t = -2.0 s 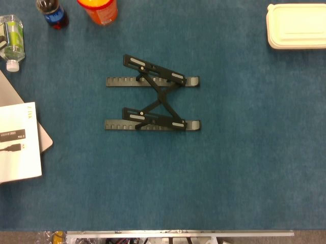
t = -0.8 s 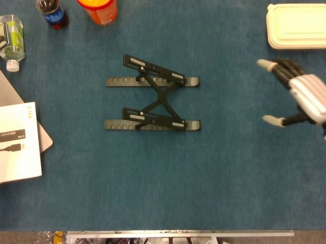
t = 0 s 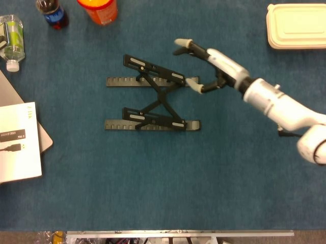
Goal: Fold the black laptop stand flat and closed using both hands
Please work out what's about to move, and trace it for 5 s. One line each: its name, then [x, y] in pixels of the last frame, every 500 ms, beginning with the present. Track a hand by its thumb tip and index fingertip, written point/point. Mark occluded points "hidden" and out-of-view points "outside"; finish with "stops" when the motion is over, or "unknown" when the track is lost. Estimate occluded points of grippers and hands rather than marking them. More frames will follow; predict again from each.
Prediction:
black laptop stand: [155, 98] [155, 98] [155, 98] [158, 101] [165, 105] [170, 108] [175, 110] [180, 110] [184, 110] [187, 110] [188, 110]
left robot hand: outside outside outside outside [34, 136]/[36, 85] [60, 150]/[67, 98] [89, 171]/[104, 122] [108, 188]/[130, 141] [128, 183]/[153, 138] [150, 176]/[176, 134] [163, 169]/[188, 129]
right robot hand: [187, 80]/[176, 41] [160, 70]/[149, 35] [145, 73]/[134, 40] [148, 76]/[135, 43] [164, 75]/[150, 41] [182, 78]/[167, 42] [199, 83]/[182, 46] [216, 90]/[199, 51] [224, 95]/[207, 56] [229, 99]/[212, 59] [234, 100]/[217, 60]

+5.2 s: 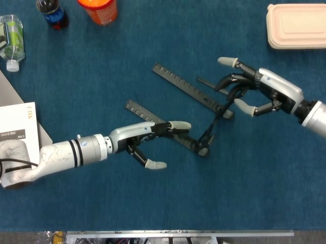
left robot hand: [166, 165]/[190, 126] [175, 168]/[200, 129] [177, 170]/[203, 132] [181, 170]/[207, 132] [181, 175]/[208, 138] [181, 176]/[207, 139] [179, 176]/[205, 140] [177, 176]/[203, 140] [176, 177]/[201, 141] stops
right robot hand: [235, 101]/[219, 60] [237, 100]/[221, 60] [238, 100]/[223, 59] [240, 99]/[225, 58] [242, 97]/[227, 57] [243, 96]/[228, 58] [239, 97]/[221, 63] [236, 96]/[217, 65] [246, 91]/[219, 67] [258, 86]/[222, 70] [260, 85]/[225, 72]

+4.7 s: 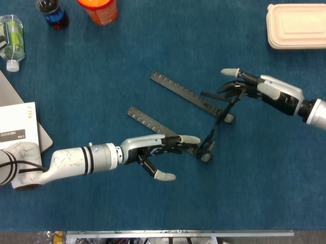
black laptop stand: [190, 115] [191, 116] [191, 116] [191, 116] [191, 116] [191, 117] [194, 118] [194, 119] stops
left robot hand: [175, 177]/[199, 141] [175, 178]/[199, 142] [174, 179]/[198, 142] [173, 179]/[197, 143] [172, 181]/[196, 145] [170, 181]/[194, 145] [171, 180]/[194, 144] [171, 179]/[194, 143] [169, 177]/[193, 141] [156, 162]/[179, 122] [143, 147]/[164, 103]
right robot hand: [258, 86]/[222, 72] [262, 85]/[227, 72] [254, 83]/[221, 71] [252, 86]/[219, 74] [247, 85]/[213, 72] [244, 85]/[210, 74] [251, 90]/[216, 81] [256, 90]/[221, 80] [260, 90]/[225, 78] [279, 92]/[236, 74] [302, 93]/[253, 69]

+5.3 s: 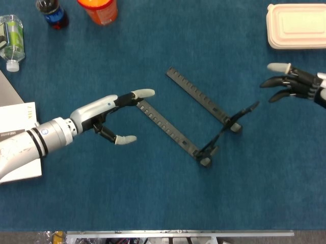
black laptop stand: [197, 119] [195, 119] [192, 116] [188, 114] [187, 114] stops
left robot hand: [135, 138]/[154, 92] [130, 131]/[147, 84] [121, 124]/[136, 74] [116, 122]/[131, 71] [110, 125]/[127, 75] [95, 126]/[119, 83] [93, 127]/[123, 92] [102, 128]/[135, 99] [113, 132]/[140, 97] [103, 124]/[121, 82] [93, 126]/[110, 82]
right robot hand: [321, 93]/[268, 66] [307, 101]/[258, 78] [277, 101]/[237, 83] [269, 97]/[232, 76] [267, 113]/[238, 72] [258, 127]/[233, 77] [249, 124]/[219, 82] [241, 116]/[203, 85] [243, 109]/[204, 82] [241, 108]/[202, 85] [232, 116]/[193, 94]

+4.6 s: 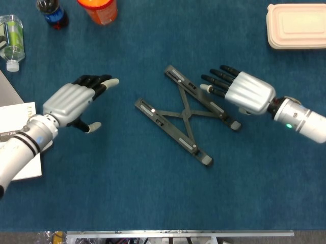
black laptop stand: [187, 114] [185, 115] [170, 118] [159, 119] [156, 119] stops
left robot hand: [100, 124]/[118, 81] [91, 126]/[108, 82] [82, 127]/[99, 82] [73, 125]/[91, 80] [80, 121]/[103, 81] [102, 120]/[131, 89] [111, 122]/[140, 92] [117, 123]/[144, 93] [121, 127]/[148, 95] [124, 127]/[150, 95] [127, 128]/[153, 96]
right robot hand: [239, 110]/[201, 86] [230, 117]/[191, 96] [212, 128]/[171, 109] [201, 133]/[160, 113] [203, 126]/[163, 103] [202, 125]/[162, 107] [193, 132]/[155, 122] [192, 132]/[155, 123] [191, 133]/[155, 124] [190, 132]/[154, 124] [187, 133]/[149, 125]

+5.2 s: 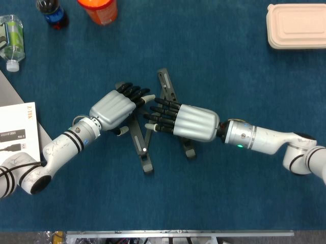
left robot hand: [128, 129]/[154, 97] [130, 129]/[157, 97] [132, 130]/[157, 99] [132, 130]/[154, 103] [131, 121]/[159, 89] [117, 114]/[143, 78] [81, 82]/[99, 37] [56, 79]/[67, 29] [46, 79]/[54, 27] [44, 80]/[51, 27] [43, 81]/[49, 28]
right robot hand: [185, 134]/[146, 126] [180, 135]/[141, 127] [176, 135]/[136, 126] [174, 135]/[135, 125] [175, 133]/[134, 123] [185, 133]/[141, 114] [193, 131]/[147, 111] [180, 131]/[131, 119] [179, 130]/[130, 126] [179, 131]/[131, 129] [177, 132]/[129, 130]

